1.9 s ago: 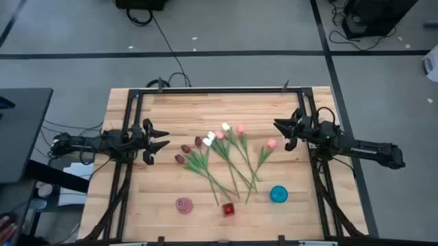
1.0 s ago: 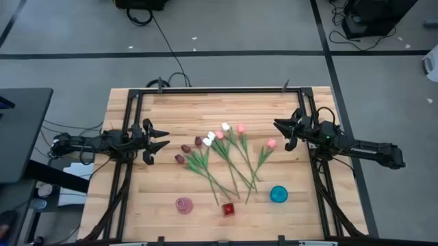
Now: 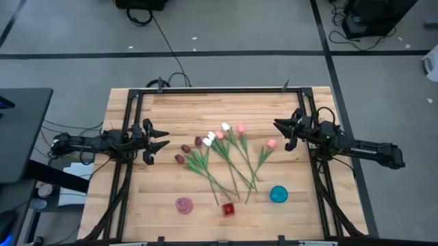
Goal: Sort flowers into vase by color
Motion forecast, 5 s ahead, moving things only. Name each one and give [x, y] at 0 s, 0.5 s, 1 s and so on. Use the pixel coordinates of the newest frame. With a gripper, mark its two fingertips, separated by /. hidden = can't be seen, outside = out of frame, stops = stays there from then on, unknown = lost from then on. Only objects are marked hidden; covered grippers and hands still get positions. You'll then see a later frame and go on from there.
robot's left gripper: [169, 134]/[169, 142] [169, 134]/[169, 142] [166, 131]/[166, 138] [164, 128]/[163, 136] [164, 128]/[163, 135] [163, 140]/[160, 149] [170, 131]/[169, 139] [170, 135]/[169, 142] [171, 132]/[170, 139] [174, 131]/[174, 138] [174, 130]/[174, 137]
robot's right gripper: [273, 123]/[274, 119] [273, 123]/[274, 119] [273, 123]/[274, 119] [279, 118]/[279, 115] [279, 120]/[279, 117] [260, 125]/[260, 123] [243, 124]/[244, 120] [241, 129]/[242, 126] [241, 141]/[243, 138] [235, 151]/[239, 143] [235, 150]/[238, 145]

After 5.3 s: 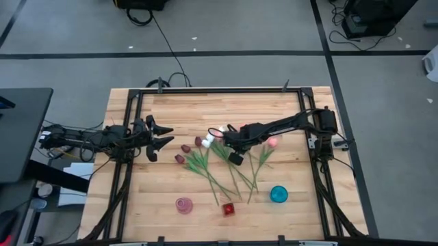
white tulip: [240, 143] [218, 139] [199, 161] [180, 180] [164, 194] [159, 184] [154, 175] [172, 153] [178, 148] stops
robot's left gripper: [174, 130]/[174, 137] [174, 133]/[174, 140] [174, 135]/[174, 142] [174, 133]/[174, 140] [174, 134]/[174, 141] [173, 131]/[174, 138] [179, 148]/[178, 156] [184, 144]/[184, 154] [192, 143]/[193, 152] [193, 146]/[194, 156] [193, 143]/[194, 151]
robot's right gripper: [238, 149]/[238, 149] [220, 143]/[220, 143] [197, 168]/[197, 168] [175, 190]/[175, 190] [169, 196]/[169, 196] [168, 201]/[167, 201] [164, 175]/[164, 175] [187, 151]/[187, 151] [187, 150]/[187, 149] stops

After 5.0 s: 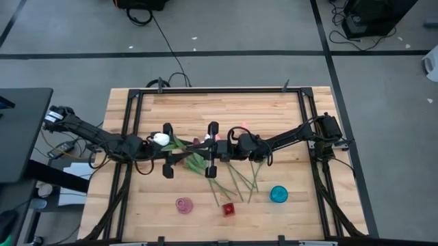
white tulip: [177, 146] [176, 146] [163, 141] [158, 148] [159, 170] [167, 182] [176, 191] [182, 196] stops
robot's left gripper: [193, 143]/[194, 151] [196, 148]/[196, 149] [181, 151]/[181, 151] [170, 164]/[170, 164] [169, 189]/[168, 189] [175, 191]/[175, 191] [179, 190]/[176, 194] [175, 174]/[171, 184] [175, 142]/[177, 151] [177, 140]/[179, 150] [175, 138]/[176, 147]
robot's right gripper: [187, 147]/[187, 147] [187, 147]/[187, 146] [193, 157]/[193, 147] [210, 158]/[210, 147] [212, 151]/[213, 140] [213, 150]/[215, 140] [214, 152]/[216, 141] [215, 153]/[217, 143] [225, 159]/[228, 151] [227, 161]/[229, 157] [230, 159]/[230, 159]

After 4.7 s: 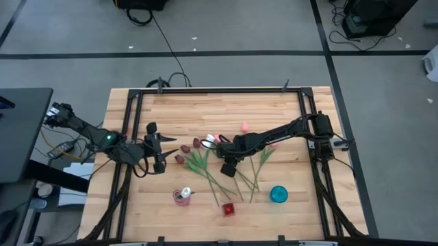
white tulip: [224, 156] [223, 149] [194, 133] [191, 132] [187, 132] [188, 136] [174, 138] [157, 145] [160, 161] [169, 171] [177, 175]
robot's left gripper: [176, 140]/[178, 149] [175, 138]/[176, 147] [180, 133]/[181, 141] [189, 135]/[190, 143] [197, 137]/[197, 145] [199, 138]/[199, 141] [187, 139]/[187, 139] [172, 163]/[172, 163] [173, 180]/[173, 181] [178, 188]/[178, 189] [176, 179]/[172, 188]
robot's right gripper: [228, 162]/[229, 160] [228, 152]/[228, 152] [199, 137]/[199, 136] [190, 136]/[190, 135] [189, 135]/[189, 134] [190, 137]/[190, 136] [198, 147]/[198, 142] [212, 152]/[213, 144] [219, 147]/[220, 139] [219, 147]/[220, 139] [232, 149]/[234, 141]

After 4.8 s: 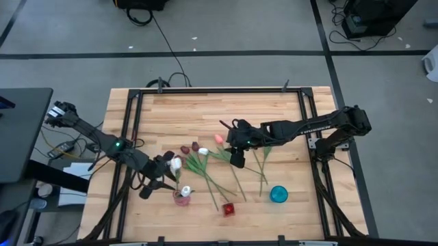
pink tulip: [252, 146] [252, 145] [251, 145] [243, 151] [228, 160] [218, 169] [221, 179] [218, 186] [216, 189] stops
pink tulip: [266, 154] [266, 154] [266, 154] [264, 153] [260, 152] stops
robot's left gripper: [178, 183]/[174, 190] [171, 170]/[167, 178] [168, 157]/[166, 166] [165, 154]/[163, 163] [162, 148]/[160, 157] [162, 142]/[161, 151] [162, 137]/[162, 146] stops
robot's right gripper: [225, 150]/[227, 142] [242, 145]/[246, 139] [252, 148]/[256, 143] [253, 147]/[253, 147] [221, 146]/[221, 146] [221, 179]/[221, 179] [223, 190]/[223, 189] [222, 195]/[221, 192] [234, 198]/[232, 191] [232, 168]/[233, 162] [248, 154]/[252, 151]

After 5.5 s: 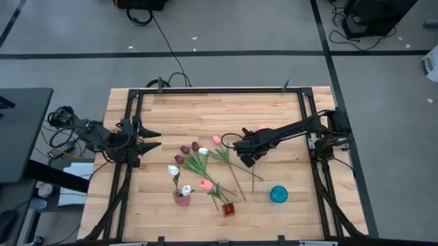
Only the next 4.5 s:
pink tulip: [257, 150] [257, 150] [257, 150] [257, 150] [257, 150] [257, 150] [257, 150] [262, 150] [258, 143] [240, 151]
robot's right gripper: [257, 153]/[260, 149] [257, 147]/[261, 144] [259, 145]/[263, 141] [260, 142]/[263, 139] [263, 139]/[266, 137] [252, 136]/[257, 133] [256, 140]/[263, 136] [257, 138]/[261, 136] [252, 133]/[253, 133] [230, 143]/[230, 142]

